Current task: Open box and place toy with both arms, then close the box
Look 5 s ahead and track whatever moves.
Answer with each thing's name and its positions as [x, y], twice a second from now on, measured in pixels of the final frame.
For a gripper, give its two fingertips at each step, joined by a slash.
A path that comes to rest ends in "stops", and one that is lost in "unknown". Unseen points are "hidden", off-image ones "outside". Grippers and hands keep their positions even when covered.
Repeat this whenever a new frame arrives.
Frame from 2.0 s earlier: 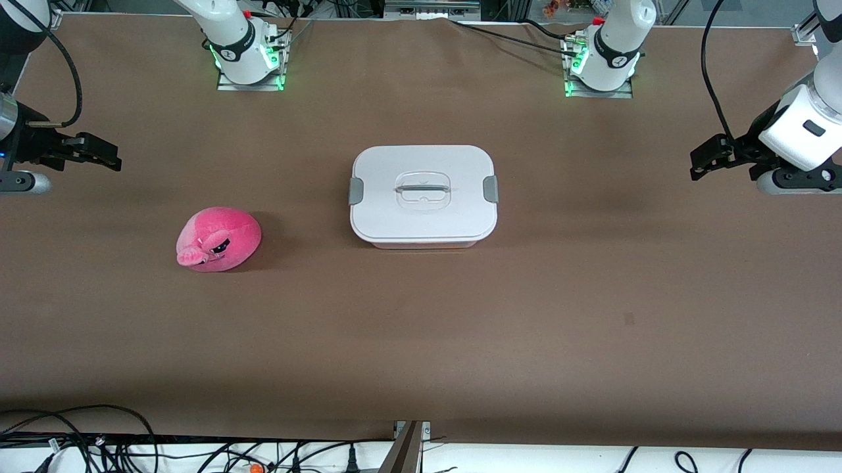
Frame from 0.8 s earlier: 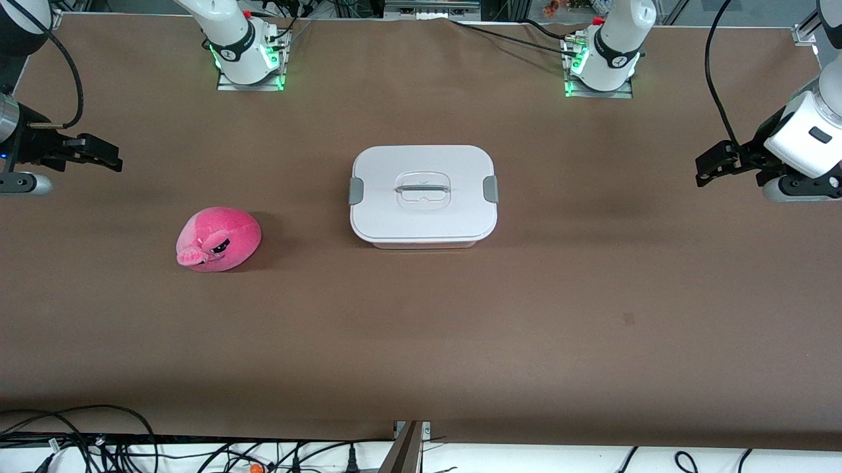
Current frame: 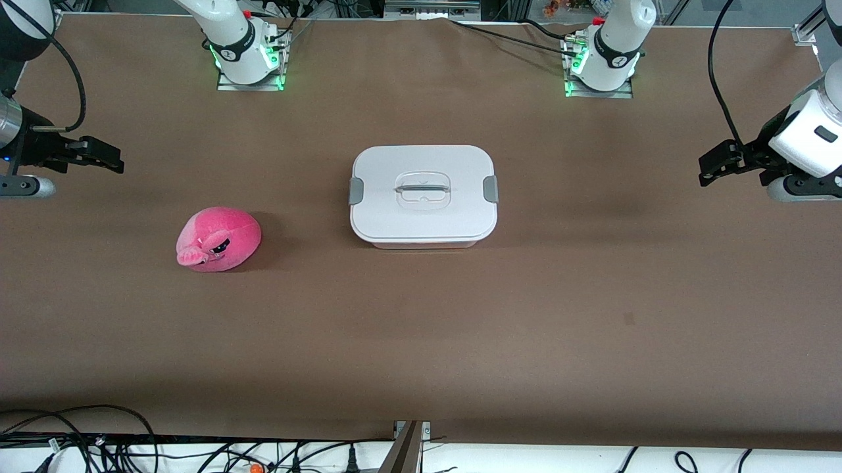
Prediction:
robot's left gripper: [702, 181]/[758, 180] [703, 182]/[758, 182] [703, 181]/[758, 181] [703, 179]/[759, 179] [708, 177]/[764, 176] [667, 180]/[720, 185] [530, 184]/[573, 203] [450, 191]/[484, 216] [428, 181]/[456, 208] [412, 180]/[436, 210] [411, 172]/[427, 206]
robot's right gripper: [68, 168]/[120, 169] [75, 173]/[126, 173] [81, 178]/[131, 178] [68, 179]/[120, 179] [69, 179]/[121, 179] [98, 186]/[147, 185] [108, 198]/[154, 185] [138, 214]/[178, 201] [157, 226]/[194, 209] [178, 235]/[213, 218] [191, 240]/[216, 226]

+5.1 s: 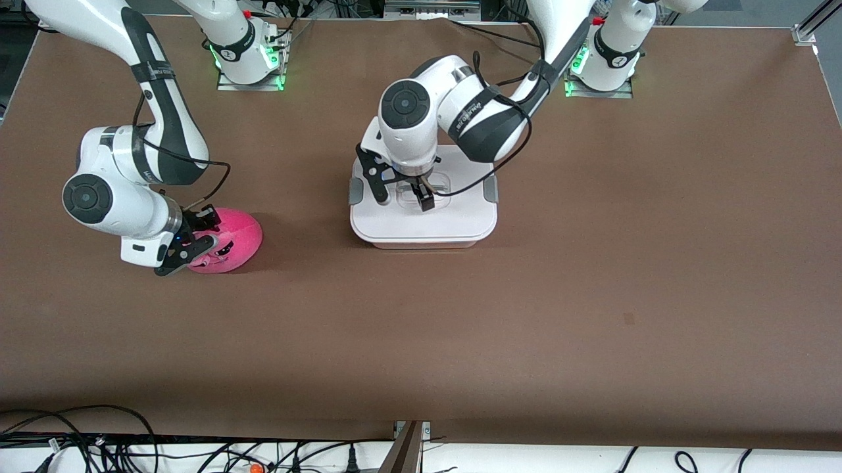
pink plush toy: [221, 240] [225, 244] [213, 234] [205, 214] [215, 205] [249, 195] [294, 187] [333, 186] [347, 185] [354, 181] [373, 188]
white box lid with grey clips: [424, 193] [424, 193] [424, 193] [424, 193] [437, 188] [497, 211] [581, 244] [659, 261] [702, 260] [705, 258] [698, 258]
robot's left gripper: [409, 167]/[424, 202] [417, 165]/[425, 200] [421, 168]/[427, 199] [424, 184]/[425, 189] [435, 175]/[435, 178] [490, 198]/[492, 201] [596, 241]/[598, 244] [677, 253]/[680, 255] [717, 251]/[720, 253] stops
robot's right gripper: [195, 239]/[215, 228] [210, 240]/[214, 237] [191, 230]/[194, 228] [180, 205]/[183, 202] [192, 199]/[194, 196] [226, 190]/[228, 187] [292, 169]/[294, 166] [336, 172]/[337, 169] [354, 168]/[355, 165] [363, 169]/[367, 164] [345, 156]/[378, 143]

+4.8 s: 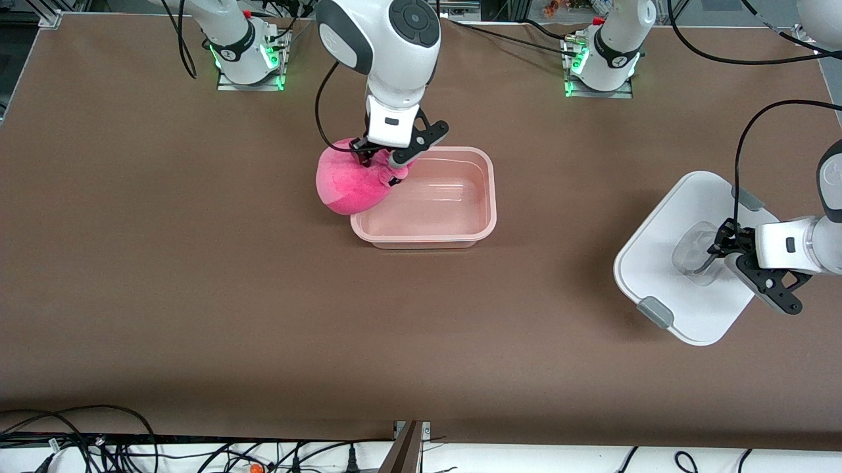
pink plush toy: [358, 176] [396, 204] [434, 193] [434, 193] [434, 193] [434, 193] hidden hidden hidden hidden hidden
white box lid with grey clips: [700, 258] [696, 258] [692, 257] [685, 256] [618, 241] [513, 207] [458, 191] [436, 191] [431, 194] [426, 192] [424, 189]
robot's left gripper: [713, 250]/[716, 252] [708, 250]/[711, 252] [705, 250]/[707, 252] [699, 249]/[701, 251] [627, 234]/[629, 237] [517, 194]/[518, 197] [450, 176]/[450, 179] [438, 186]/[438, 189] [434, 186]/[434, 189] [428, 184]/[428, 187] [425, 182]/[425, 184]
robot's right gripper: [365, 163]/[385, 150] [319, 150]/[362, 137] [281, 161]/[329, 154] [249, 168]/[298, 159] [210, 178]/[261, 173] [136, 190]/[189, 186] [119, 196]/[166, 193] [72, 179]/[124, 177] [56, 167]/[109, 167] [63, 151]/[118, 150] [63, 152]/[118, 151]

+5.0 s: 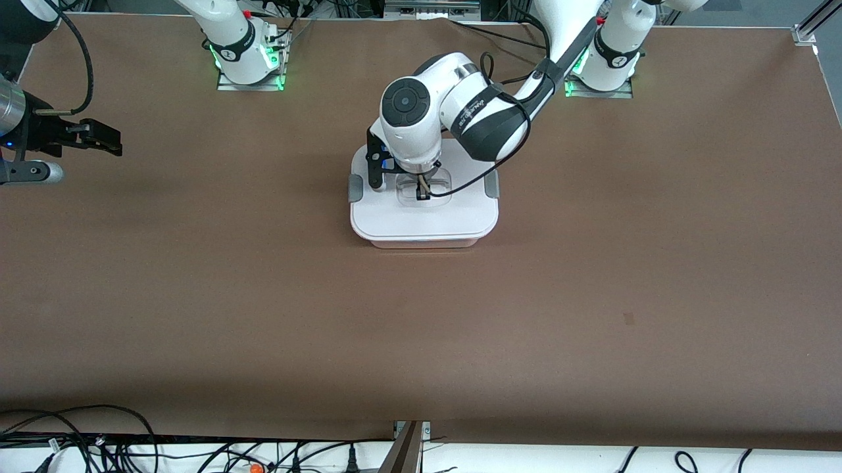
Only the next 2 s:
robot's left gripper: [425, 182]/[426, 184] [426, 183]/[427, 192] [424, 171]/[428, 205] [429, 156]/[444, 192] [505, 183]/[536, 217]

